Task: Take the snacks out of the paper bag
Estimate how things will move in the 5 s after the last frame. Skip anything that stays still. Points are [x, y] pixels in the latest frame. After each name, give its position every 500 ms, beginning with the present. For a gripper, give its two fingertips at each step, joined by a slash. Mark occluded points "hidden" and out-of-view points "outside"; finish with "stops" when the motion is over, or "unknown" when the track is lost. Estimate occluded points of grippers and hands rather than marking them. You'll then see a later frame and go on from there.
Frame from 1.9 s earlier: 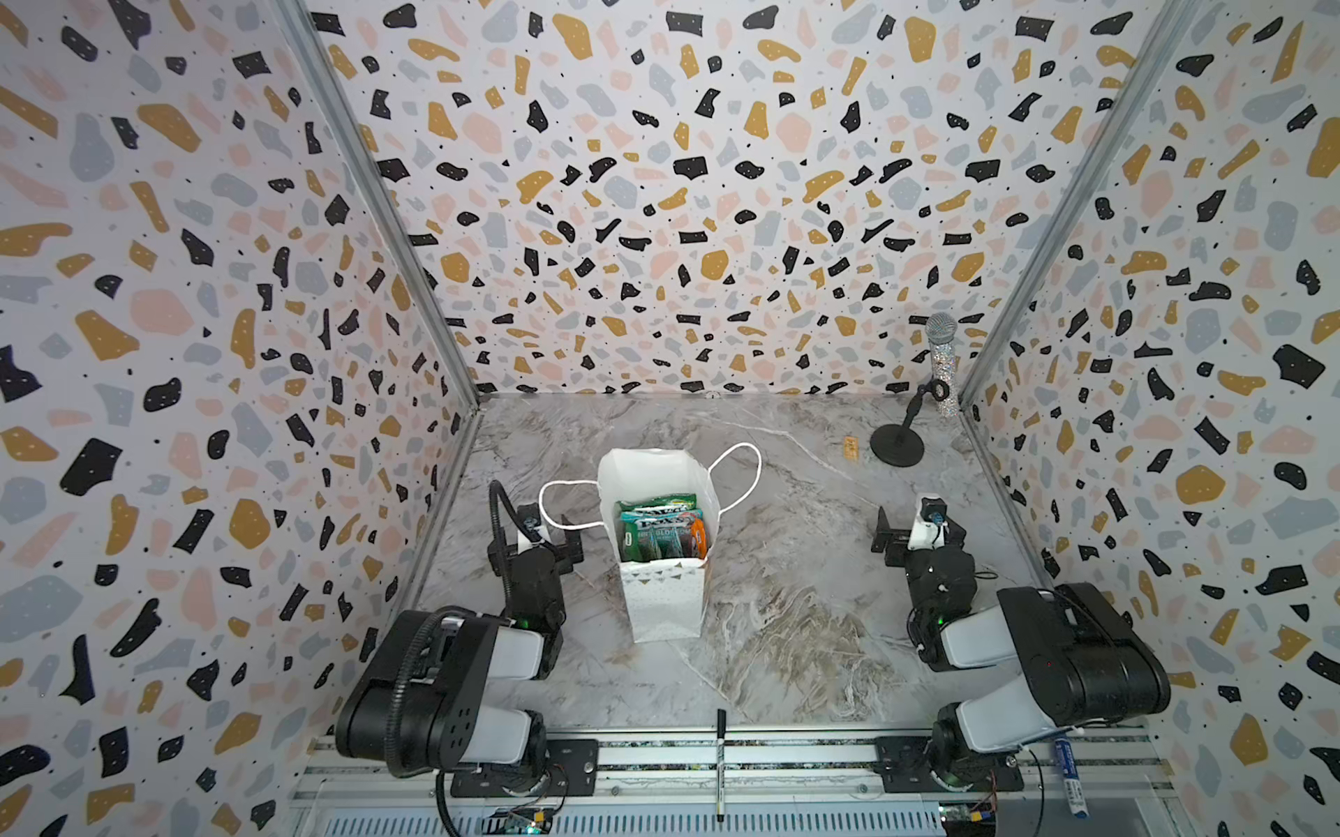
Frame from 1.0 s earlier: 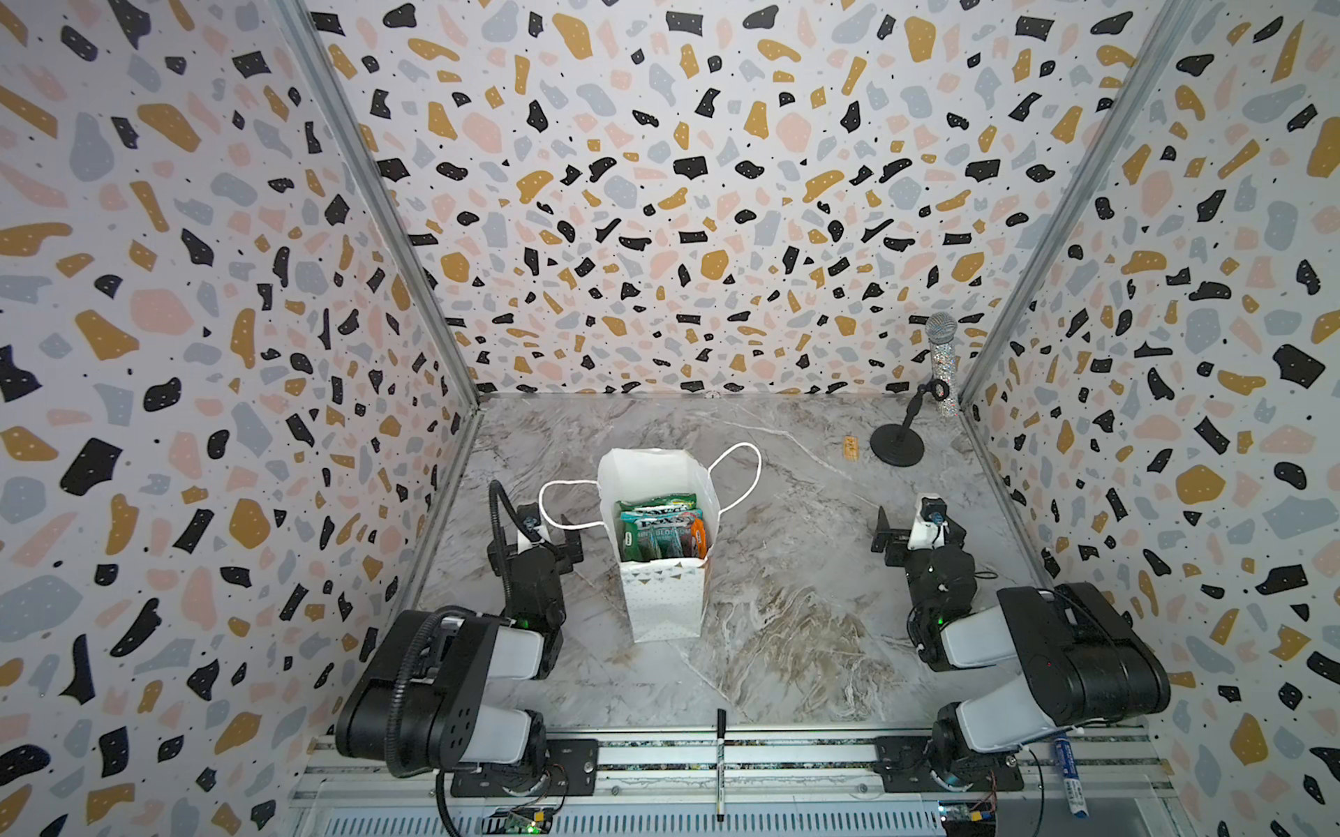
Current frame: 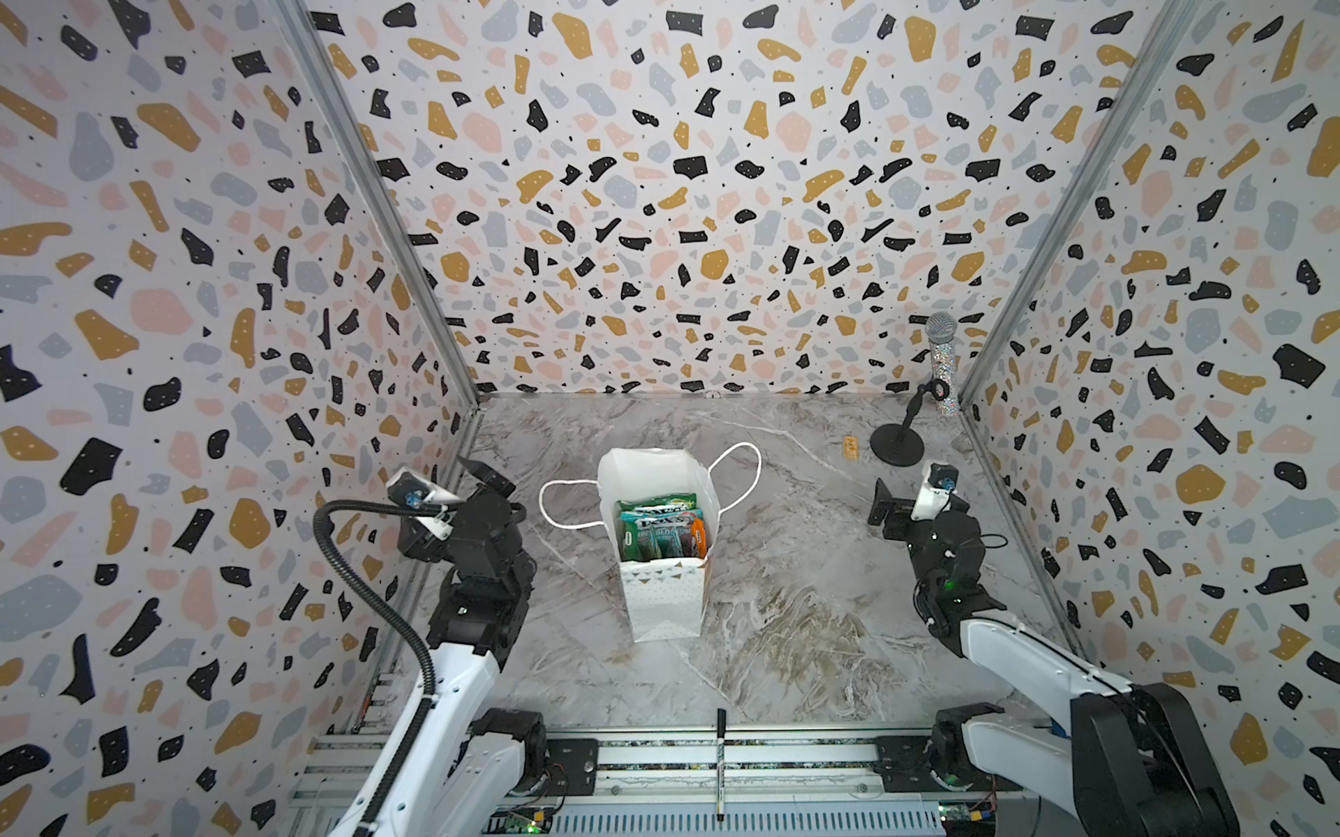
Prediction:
white paper bag: [660, 542] [660, 542] [660, 542] [662, 542] [654, 529] [645, 501] [637, 470] [643, 468] [657, 479] [673, 509] [683, 527]
teal candy packet: [662, 521] [662, 521] [662, 521] [662, 521] [662, 514] [659, 490] [649, 461] [650, 456] [664, 471] [673, 493] [678, 506]
yellow-green candy packet: [653, 515] [653, 515] [653, 515] [653, 515] [653, 510] [642, 493] [627, 466] [630, 461] [643, 479] hidden hidden
orange candy packet: [693, 540] [693, 540] [693, 540] [693, 540] [683, 537] [666, 516] [650, 487] [653, 487] [664, 506] [666, 526] [668, 538]
robot's left gripper: [410, 511]/[462, 461] [500, 456]/[558, 437] [560, 480]/[583, 472] [579, 470]/[580, 469] [591, 437]/[592, 437] [617, 384]/[617, 384] [630, 359]/[631, 359] [644, 377]/[645, 377] [673, 427]/[674, 427] [688, 477]/[688, 477] [678, 469]/[679, 470]
robot's right gripper: [879, 482]/[934, 488] [846, 492]/[892, 487] [821, 505]/[861, 496] [801, 519]/[839, 508] [734, 565]/[767, 543] [687, 553]/[714, 533] [651, 524]/[677, 508] [655, 526]/[682, 513] [752, 536]/[787, 527] [784, 513]/[824, 499] [716, 551]/[736, 523]

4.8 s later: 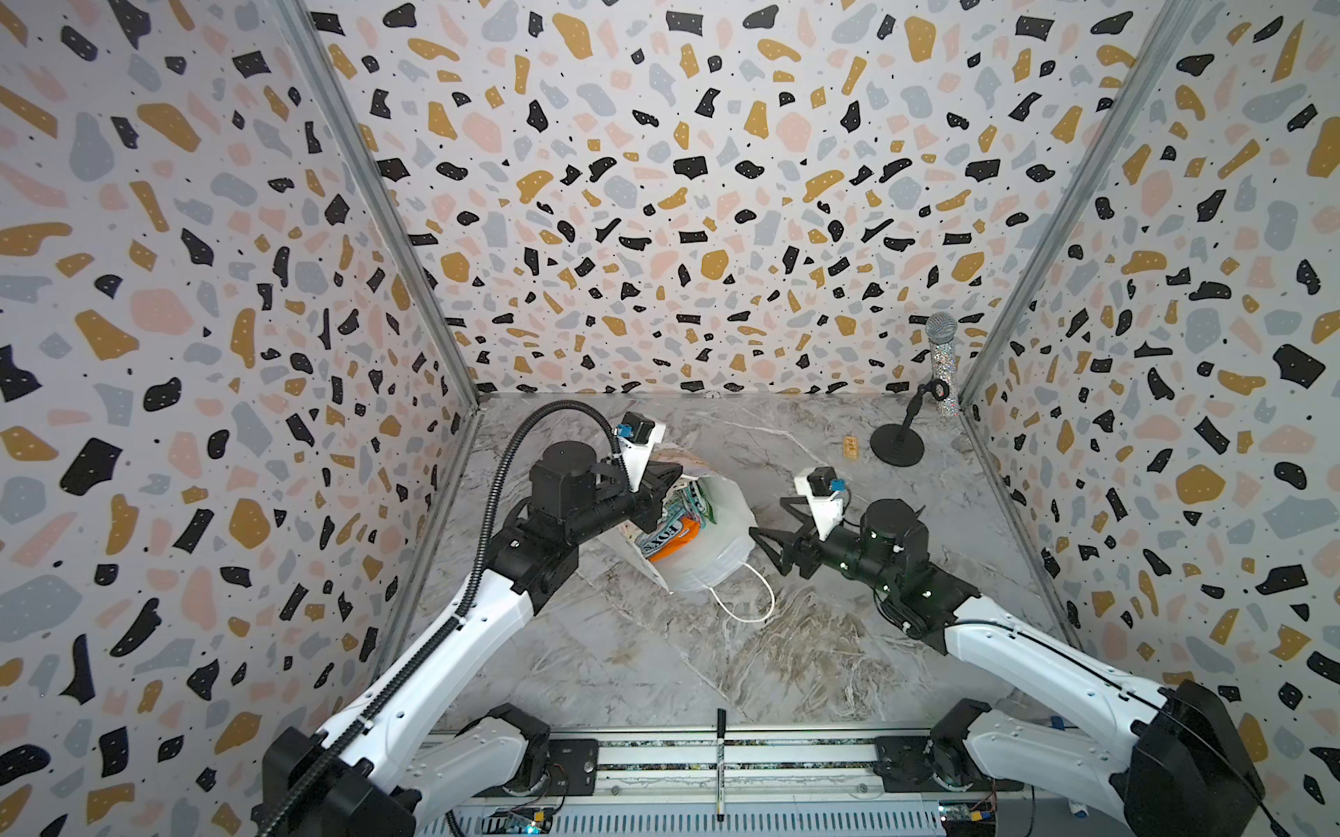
teal candy packet: [678, 506] [678, 506] [678, 506] [678, 506] [676, 506] [674, 506] [680, 500] [705, 504] [748, 501] [795, 497] [828, 492]
robot's right gripper: [750, 531]/[778, 504] [689, 558]/[704, 537] [690, 540]/[702, 528] [690, 521]/[698, 513] [684, 512]/[696, 503] [685, 512]/[686, 511] [693, 519]/[694, 518] [708, 524]/[709, 523] [741, 520]/[742, 519] [812, 479]/[813, 478] [816, 497]/[817, 497]

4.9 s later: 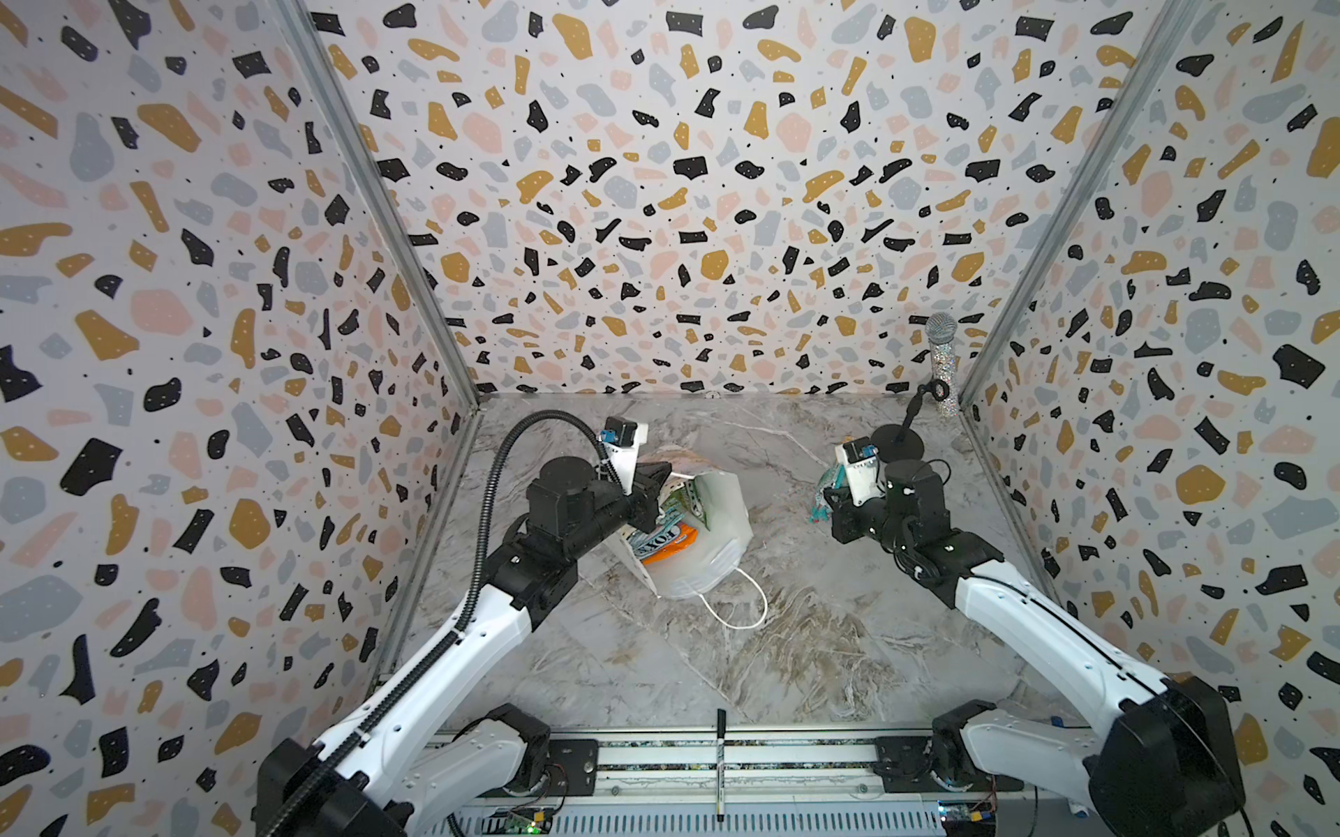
teal candy packet: [833, 494] [808, 487] [783, 479] stops
robot's right gripper: [823, 494]/[824, 493] [776, 492]/[777, 492] [780, 486]/[781, 486] [795, 494]/[799, 494] [801, 494]/[821, 493] [803, 489]/[825, 480] [742, 540]/[760, 517] [699, 567]/[714, 544] [692, 549]/[709, 533] [694, 528]/[708, 519] [688, 519]/[706, 510]

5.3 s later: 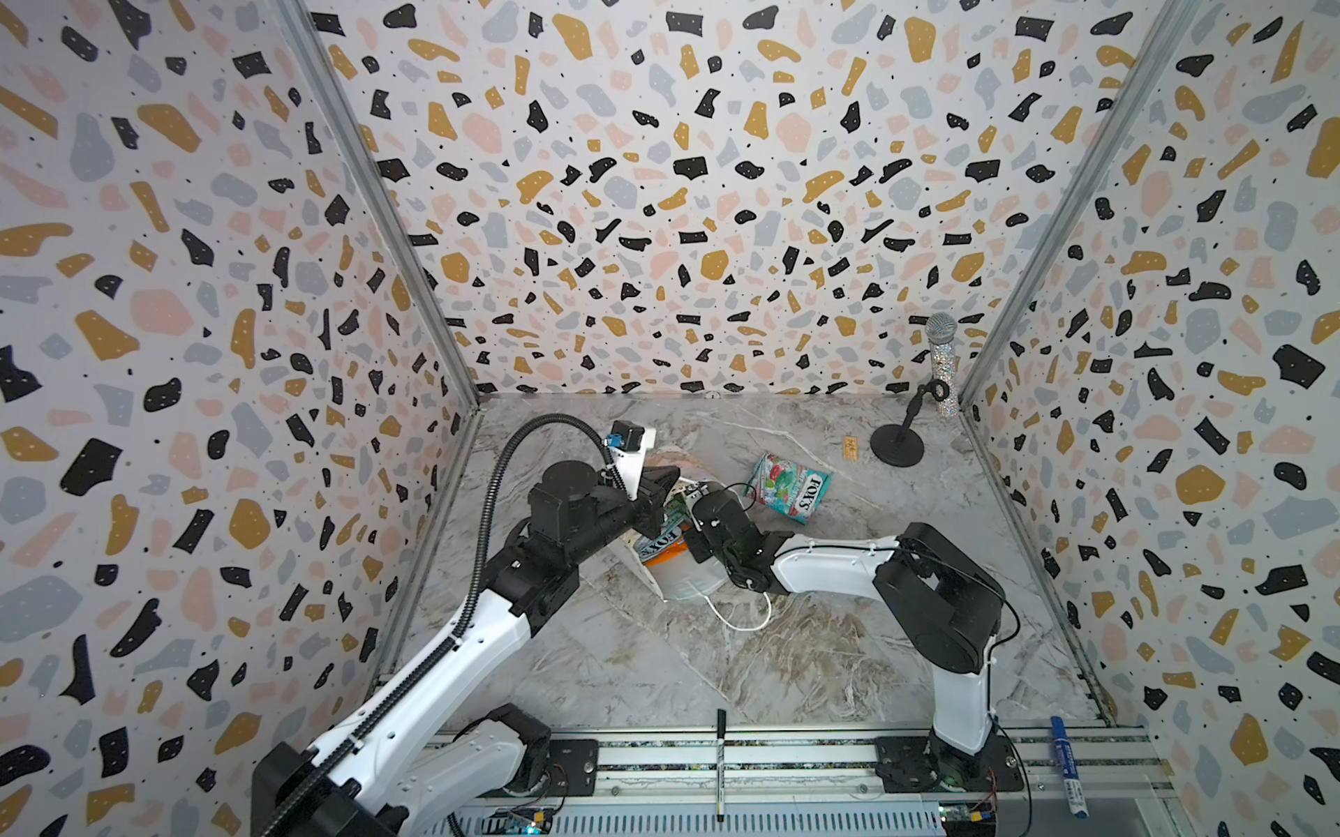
yellow-green candy packet: [676, 508] [683, 508] [700, 518] [718, 527] [737, 523] [790, 508] [856, 505] [851, 500] [850, 500] [855, 517] [863, 521]
robot's right gripper: [695, 514]/[696, 513] [700, 522]/[701, 521] [714, 526]/[715, 525] [721, 539]/[722, 538] [738, 520]/[739, 519] [800, 484]/[801, 483] [863, 485]/[864, 484] [857, 484]/[858, 483] [853, 484]/[853, 484] [861, 512]/[862, 512] [876, 541]/[877, 541]

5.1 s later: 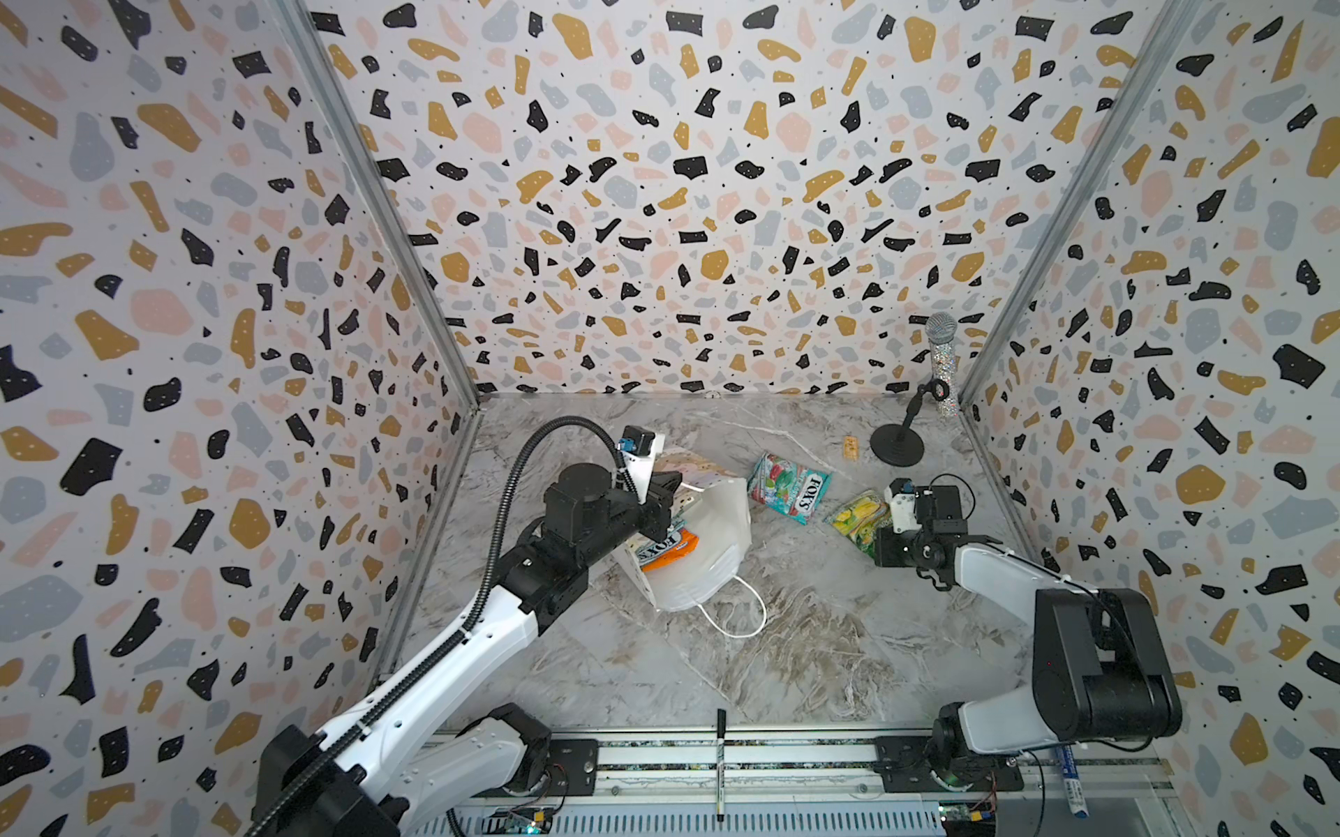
robot's right gripper: [878, 544]/[879, 544] [884, 527]/[887, 527] [883, 517]/[912, 519] [867, 489]/[893, 491] [782, 525]/[799, 515] [707, 583]/[719, 571] [665, 564]/[676, 557] [648, 539]/[658, 539] [639, 518]/[648, 523] stops

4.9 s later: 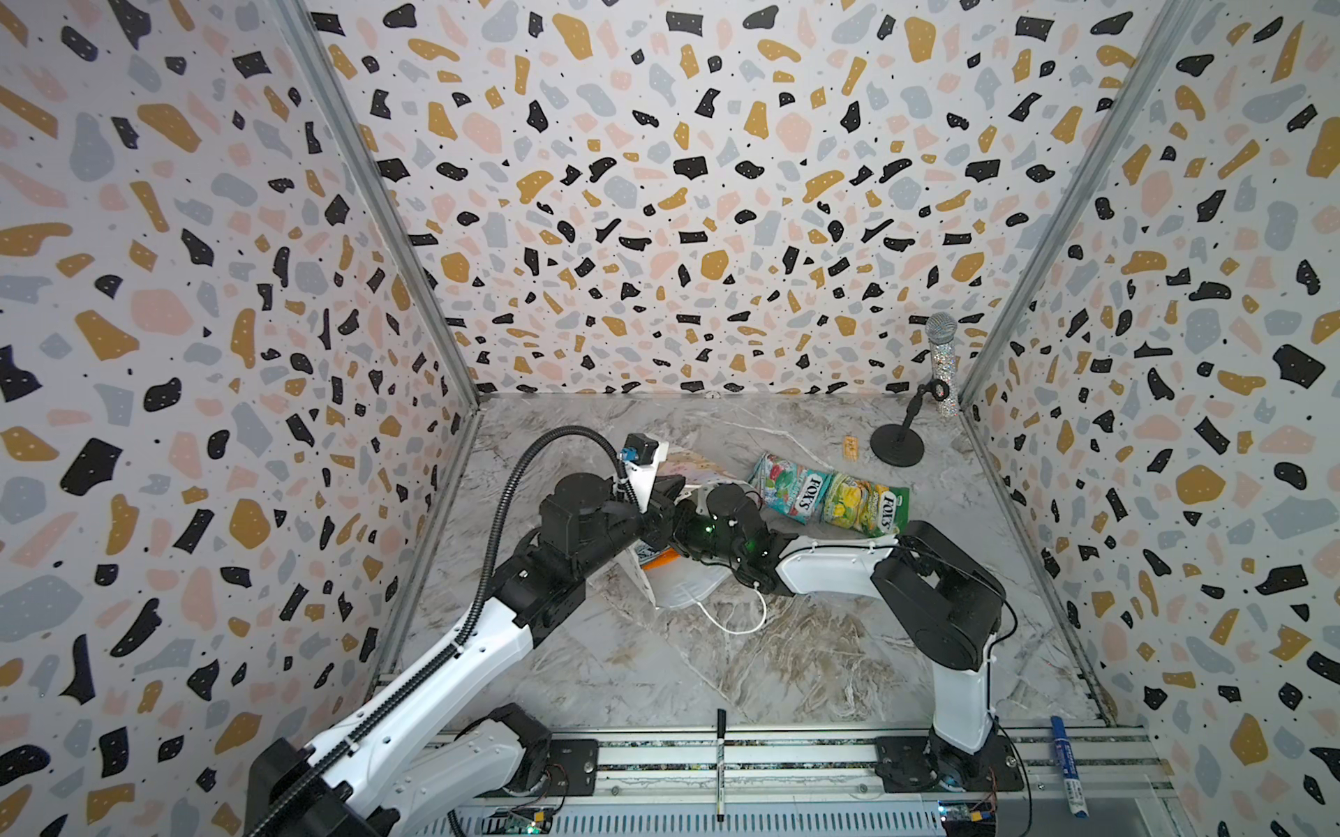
yellow-green candy packet: hidden hidden hidden [662, 519] [666, 523] [680, 522] [708, 518] [762, 526] [816, 534] [788, 541] [770, 545]
robot's left gripper: [684, 481]/[685, 481] [683, 488]/[684, 489] [672, 482]/[673, 482] [662, 475]/[663, 476] stops
robot's right gripper: [643, 510]/[654, 522] [642, 504]/[650, 513] [644, 510]/[645, 510] [654, 520]/[655, 520] [665, 523]/[666, 523] [680, 521]/[681, 521] [713, 519]/[714, 519] [809, 486]/[810, 485] [812, 537]/[813, 537] [775, 542]/[776, 542] [773, 551]/[773, 550]

